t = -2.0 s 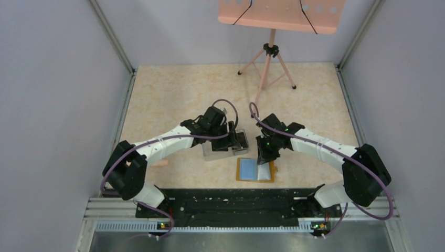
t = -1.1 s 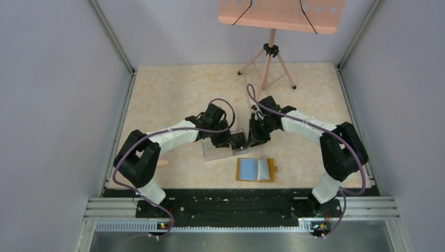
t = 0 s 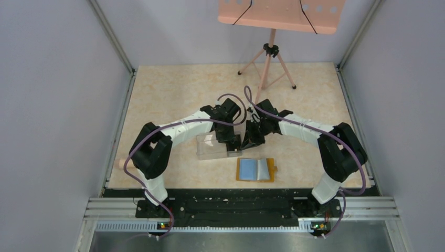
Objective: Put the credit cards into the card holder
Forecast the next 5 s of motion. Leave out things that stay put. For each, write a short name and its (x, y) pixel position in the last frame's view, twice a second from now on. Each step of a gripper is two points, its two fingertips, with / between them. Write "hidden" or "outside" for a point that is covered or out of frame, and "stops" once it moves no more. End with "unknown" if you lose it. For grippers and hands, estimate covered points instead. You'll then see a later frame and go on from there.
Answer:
robot's left gripper: (228, 142)/(232, 142) (227, 143)/(229, 143) (229, 143)/(229, 143) (230, 142)/(230, 142) (228, 144)/(232, 143) (229, 145)/(229, 145) (229, 143)/(229, 143) (230, 143)/(230, 143) (231, 142)/(232, 141) (231, 142)/(232, 142) (238, 140)/(239, 140)

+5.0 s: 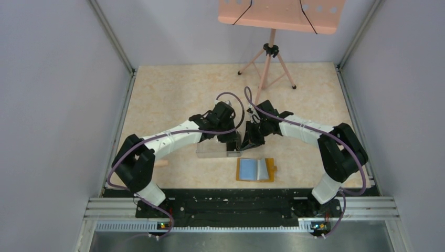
robot's left gripper: (237, 140)/(238, 140) (237, 145)/(239, 145) (236, 144)/(240, 144) (232, 139)/(239, 138) (232, 144)/(238, 142) (231, 145)/(238, 141) (224, 143)/(231, 139) (226, 146)/(227, 146) (228, 146)/(228, 146) (230, 144)/(231, 144) (230, 144)/(232, 143)

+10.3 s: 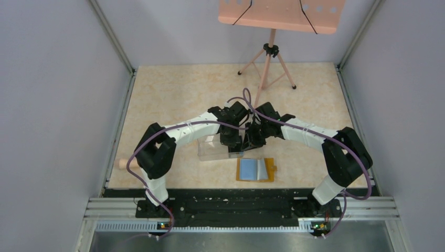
robot's left gripper: (233, 146)/(233, 146) (227, 147)/(232, 147) (231, 147)/(231, 147) (231, 146)/(231, 146) (231, 145)/(231, 145) (232, 143)/(233, 143) (235, 140)/(237, 140) (227, 144)/(230, 143) stops
robot's right gripper: (242, 149)/(244, 149) (242, 149)/(244, 149) (242, 149)/(244, 149) (242, 149)/(244, 149) (242, 149)/(244, 149) (242, 149)/(244, 149) (242, 149)/(244, 149) (242, 149)/(244, 149) (241, 147)/(247, 147) (240, 146)/(240, 146) (235, 144)/(235, 144)

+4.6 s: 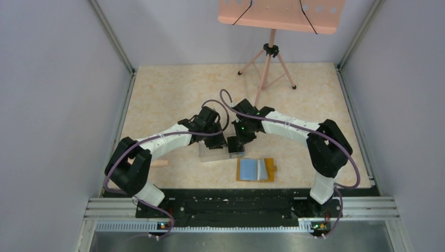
black credit card: (235, 144) (236, 144) (236, 144) (236, 144) (237, 144) (239, 142) (242, 141) (239, 134) stops
robot's left gripper: (223, 147)/(227, 145) (225, 147)/(229, 145) (229, 147)/(229, 147) (230, 146)/(230, 146) (232, 146)/(232, 146) (236, 142)/(236, 142) (240, 142)/(240, 142) (236, 135)/(236, 135) (236, 141)/(236, 141) stops
robot's right gripper: (238, 145)/(238, 145) (234, 144)/(235, 144) (231, 146)/(231, 146) (232, 146)/(232, 146) (237, 148)/(237, 148) (242, 146)/(242, 146) (251, 138)/(252, 138) (248, 141)/(262, 140) (242, 146)/(249, 147) (243, 143)/(243, 144) (243, 141)/(245, 142)

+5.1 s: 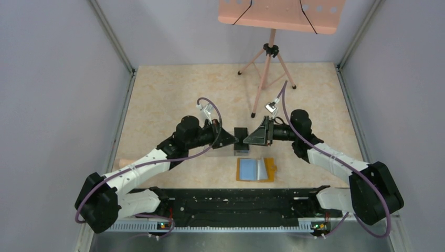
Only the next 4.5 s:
black credit card: (241, 136) (247, 140) (254, 148) (260, 162) (261, 163) (260, 164) (259, 165) (259, 168) (258, 170) (255, 170)
clear plastic box: (227, 144) (227, 143) (227, 143) (227, 139) (228, 135) stops
robot's left gripper: (238, 140)/(238, 140) (241, 140)/(241, 140) (237, 155)/(241, 154) (241, 156)/(241, 156) (239, 153)/(239, 153) (236, 163)/(236, 163) stops
robot's right gripper: (243, 140)/(245, 141) (244, 139)/(244, 139) (255, 148)/(255, 148) (261, 164)/(261, 164) (261, 164)/(262, 164) (259, 163)/(259, 163) (258, 164)/(258, 164) (260, 169)/(260, 169) stops

